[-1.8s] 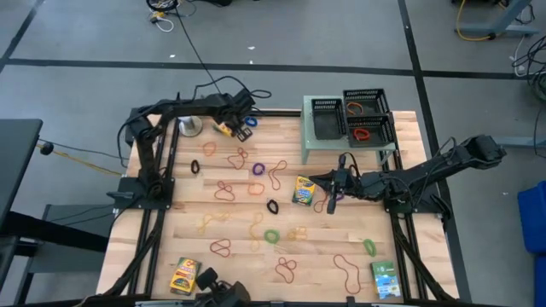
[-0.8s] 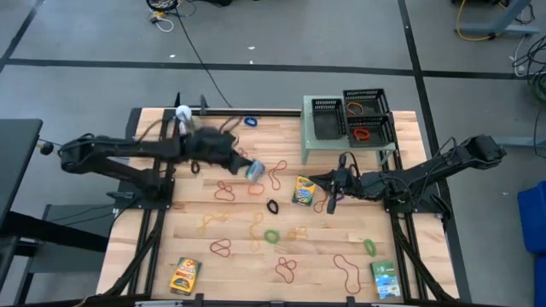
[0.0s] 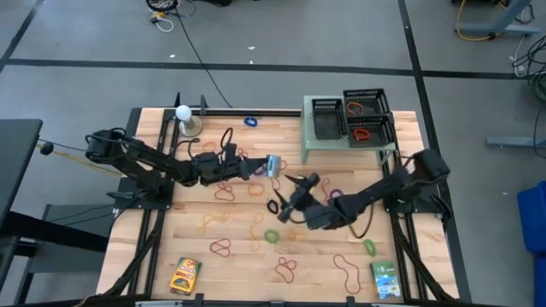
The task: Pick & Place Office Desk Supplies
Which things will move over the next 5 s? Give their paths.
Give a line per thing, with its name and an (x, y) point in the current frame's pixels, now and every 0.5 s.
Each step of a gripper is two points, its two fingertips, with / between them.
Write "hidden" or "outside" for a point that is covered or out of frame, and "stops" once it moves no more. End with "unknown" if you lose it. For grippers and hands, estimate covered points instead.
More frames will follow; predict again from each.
yellow and green crayon box: (270, 166) (271, 166) (274, 166) (274, 170) (268, 177) (270, 178) (281, 174) (282, 171) (282, 167) (311, 113) (325, 107)
robot's left gripper: (267, 159)/(267, 159) (267, 159)/(267, 159) (267, 161)/(268, 164) (257, 166)/(256, 177) (263, 173)/(261, 184) (262, 176)/(261, 181) (275, 170)/(275, 174) (278, 168)/(279, 173) (279, 165)/(279, 171) (260, 146)/(261, 159) (256, 167)/(255, 174)
robot's right gripper: (273, 187)/(285, 174) (265, 171)/(280, 161) (272, 172)/(277, 169) (276, 179)/(280, 172) (271, 181)/(273, 173) (283, 176)/(287, 164) (286, 179)/(289, 161) (286, 178)/(288, 163) (288, 173)/(289, 167) (316, 115)/(317, 109) (328, 108)/(329, 102)

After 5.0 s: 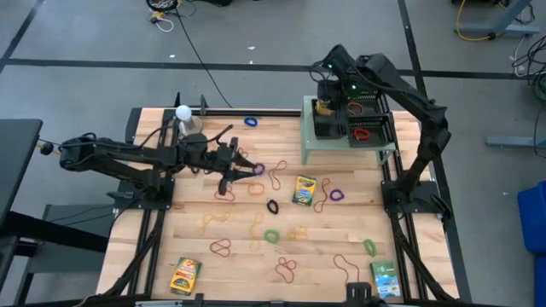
robot's left gripper: (256, 167)/(255, 174) (256, 169)/(255, 173) (256, 169)/(255, 173) (256, 169)/(255, 173) (256, 169)/(255, 173) (256, 168)/(255, 173) (256, 163)/(256, 168) (243, 166)/(243, 166) stops
robot's right gripper: (328, 108)/(329, 102) (328, 109)/(328, 103) (327, 108)/(327, 101) (327, 107)/(327, 100) (327, 106)/(327, 95) (326, 103)/(327, 90) (335, 98)/(339, 85) (334, 162)/(334, 161) (326, 198)/(329, 194) (332, 203)/(335, 195) (331, 201)/(332, 199)

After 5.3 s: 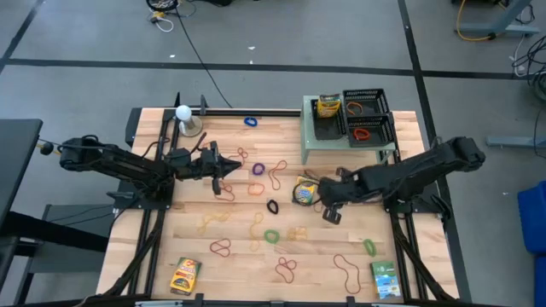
robot's right gripper: (325, 198)/(325, 198) (354, 141)/(354, 141) (374, 133)/(376, 132) (372, 134)/(380, 128) (345, 147)/(346, 146) (313, 203)/(314, 201) (297, 236)/(298, 226) (296, 236)/(296, 229) (296, 234)/(296, 233) (294, 221)/(294, 221) (319, 142)/(319, 142)

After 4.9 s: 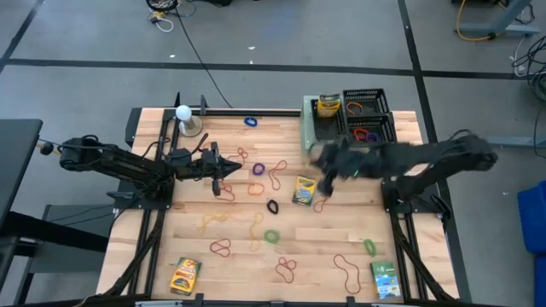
robot's left gripper: (242, 165)/(242, 166) (242, 165)/(242, 166) (242, 165)/(242, 166) (242, 168)/(242, 169) (242, 167)/(242, 168) (242, 170)/(242, 171) (242, 171)/(242, 172) (246, 178)/(246, 180) (227, 189)/(228, 195) (217, 210)/(216, 218) (223, 202)/(223, 210)
robot's right gripper: (311, 162)/(311, 161) (361, 96)/(361, 96) (366, 98)/(368, 97) (367, 97)/(378, 93) (363, 100)/(366, 99) (356, 104)/(364, 101) (325, 143)/(326, 142) (312, 174)/(312, 174) stops

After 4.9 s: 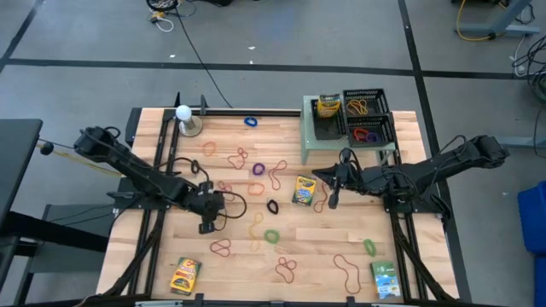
red rubber band: (224, 191) (224, 191) (224, 191) (226, 188) (238, 187) (254, 188) (269, 189) (269, 195) (270, 196) (277, 189) (314, 148)
robot's left gripper: (220, 207)/(220, 214) (224, 184)/(226, 192) (222, 184)/(222, 191) (224, 188)/(224, 188) (249, 184)/(249, 184) (264, 184)/(264, 184) (268, 188)/(268, 188) (268, 193)/(268, 193) (268, 193)/(268, 193) (259, 188)/(259, 194) (234, 170)/(234, 177)
robot's right gripper: (312, 172)/(312, 171) (312, 172)/(312, 171) (312, 172)/(312, 171) (312, 172)/(312, 171) (308, 175)/(308, 173) (286, 190)/(286, 184) (270, 194)/(273, 181) (270, 191)/(272, 181) (271, 193)/(271, 192) (271, 192)/(271, 192) (292, 166)/(292, 166)

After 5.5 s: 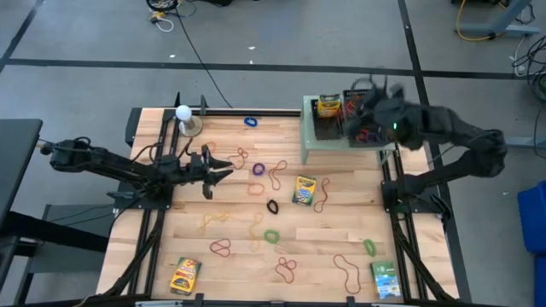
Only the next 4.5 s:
red rubber band: (351, 107) (356, 108) (361, 108) (365, 108) hidden (365, 107) stops
robot's right gripper: (353, 97)/(353, 97) (371, 77)/(371, 77) (360, 94)/(364, 92) (350, 100)/(364, 96) (343, 124)/(344, 124) (311, 176)/(312, 176) (339, 225)/(339, 225) (359, 248)/(363, 247) (364, 248)/(372, 246) (362, 249)/(365, 248)

